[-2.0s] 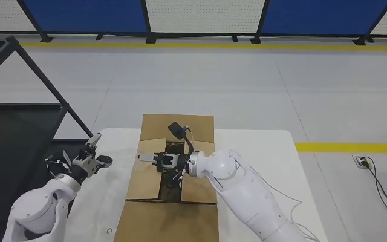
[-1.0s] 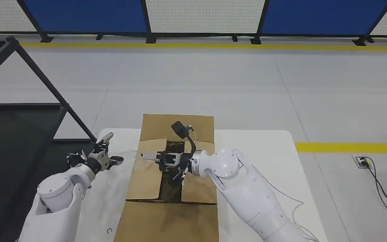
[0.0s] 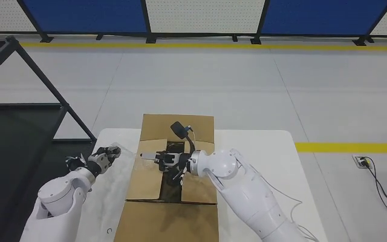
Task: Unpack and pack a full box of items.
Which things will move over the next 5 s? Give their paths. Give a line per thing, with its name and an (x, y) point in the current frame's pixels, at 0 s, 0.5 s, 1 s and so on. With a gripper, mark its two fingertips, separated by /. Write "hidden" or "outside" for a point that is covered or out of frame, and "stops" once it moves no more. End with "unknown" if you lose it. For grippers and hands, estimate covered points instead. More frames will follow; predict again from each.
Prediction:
clear packing tape strip: (129, 155) (125, 155) (119, 155) (109, 155) (105, 156) (104, 156) (104, 156) (104, 157) (104, 159) (105, 162) (104, 163)
left gripper: (117, 148)/(120, 151) (104, 147)/(108, 151) (93, 145)/(96, 150) (84, 147)/(88, 152) (79, 151)/(85, 158) (77, 151)/(87, 163) (76, 152)/(89, 169) (76, 153)/(91, 173) (77, 155)/(92, 175) (79, 157)/(93, 177) (78, 159)/(93, 179)
right gripper: (140, 155)/(155, 164) (140, 154)/(155, 163) (140, 154)/(154, 162) (137, 153)/(152, 161) (135, 153)/(150, 161) (135, 151)/(149, 160) (135, 150)/(149, 159) (131, 149)/(145, 158) (121, 151)/(135, 160) (110, 152)/(126, 161) (110, 153)/(125, 162)

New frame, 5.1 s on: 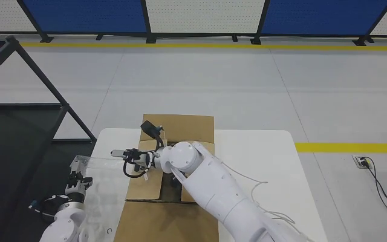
right gripper: (111, 153)/(126, 162) (112, 154)/(127, 163) (112, 155)/(127, 164) (112, 157)/(127, 165) (112, 157)/(127, 165) (111, 148)/(126, 157) (111, 143)/(126, 152) (113, 152)/(127, 160) (127, 157)/(136, 165) (135, 156)/(146, 165) (138, 157)/(149, 167)

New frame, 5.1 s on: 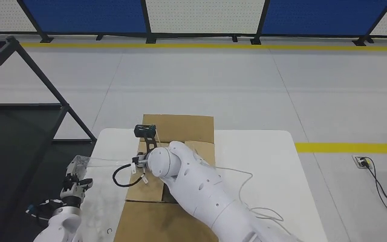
clear packing tape strip: (102, 162) (102, 162) (101, 162) (110, 164) (123, 165) (123, 163) (125, 163) stops
left gripper: (79, 157)/(93, 181) (77, 158)/(93, 181) (74, 160)/(92, 183) (69, 161)/(90, 182) (68, 162)/(90, 182) (81, 161)/(100, 182) (91, 160)/(107, 182) (87, 159)/(104, 180) (87, 164)/(104, 184) (96, 172)/(109, 191) (116, 183)/(119, 197)
right gripper: (138, 157)/(149, 167) (139, 159)/(150, 168) (140, 159)/(151, 168) (140, 159)/(151, 168) (140, 159)/(151, 168) (140, 158)/(151, 168) (139, 155)/(150, 164) (137, 150)/(148, 160) (138, 146)/(150, 155) (141, 143)/(154, 151) (148, 141)/(161, 150)

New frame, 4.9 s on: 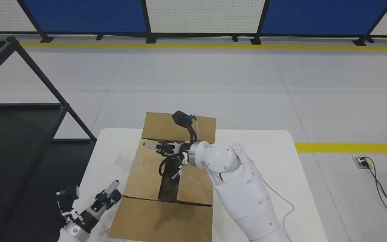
left gripper: (117, 180)/(120, 195) (111, 196)/(116, 203) (104, 212)/(113, 212) (93, 219)/(111, 218) (77, 220)/(111, 223) (90, 198)/(120, 204) (102, 176)/(129, 185) (109, 167)/(133, 179) (114, 163)/(136, 176) (120, 159)/(140, 174) (123, 155)/(142, 172)
right gripper: (143, 144)/(157, 152) (166, 131)/(177, 144) (189, 118)/(197, 135) (206, 112)/(212, 132) (219, 112)/(223, 132) (213, 113)/(215, 131) (208, 115)/(208, 129) (202, 123)/(204, 138) (197, 134)/(200, 151) (196, 141)/(199, 159) (193, 146)/(198, 167)

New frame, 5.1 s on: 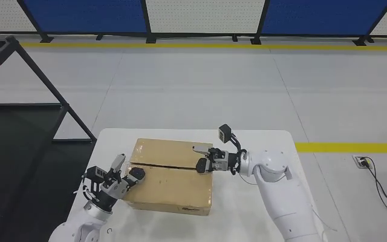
clear packing tape strip: (122, 163) (122, 163) (122, 163) (122, 163) (122, 163) (122, 163) (122, 163) (122, 163) (121, 162) (118, 161) (104, 155)
left gripper: (123, 154)/(143, 171) (83, 159)/(112, 172) (78, 164)/(106, 180) (92, 154)/(118, 172) (97, 155)/(115, 170) (103, 172)/(89, 178) (108, 178)/(79, 180) (119, 173)/(90, 166) (120, 163)/(92, 160) (112, 155)/(84, 157) (84, 155)/(51, 159)
right gripper: (193, 148)/(198, 168) (190, 150)/(197, 170) (187, 149)/(194, 169) (186, 148)/(194, 169) (186, 147)/(194, 169) (187, 147)/(194, 168) (186, 147)/(193, 168) (186, 147)/(193, 168) stops

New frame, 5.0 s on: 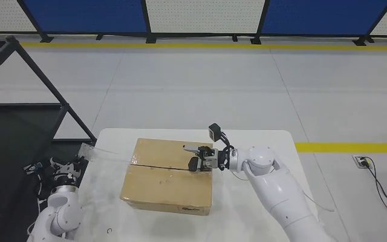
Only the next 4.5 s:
clear packing tape strip: (104, 155) (100, 153) (96, 152) (97, 149) (103, 146) (122, 147) (139, 149) (153, 157) (163, 165) (169, 168)
left gripper: (84, 155)/(51, 159) (76, 153)/(41, 156) (70, 150)/(33, 153) (72, 140)/(32, 146) (83, 125)/(37, 134) (118, 127)/(75, 127) (151, 136)/(111, 128) (176, 147)/(138, 133) (193, 154)/(156, 135) (168, 154)/(131, 138)
right gripper: (183, 147)/(190, 168) (185, 145)/(188, 165) (186, 145)/(188, 164) (186, 149)/(191, 170) (186, 149)/(192, 171) (188, 148)/(193, 170) (189, 148)/(194, 170) (191, 149)/(194, 171) (195, 149)/(196, 171) (197, 150)/(198, 170)

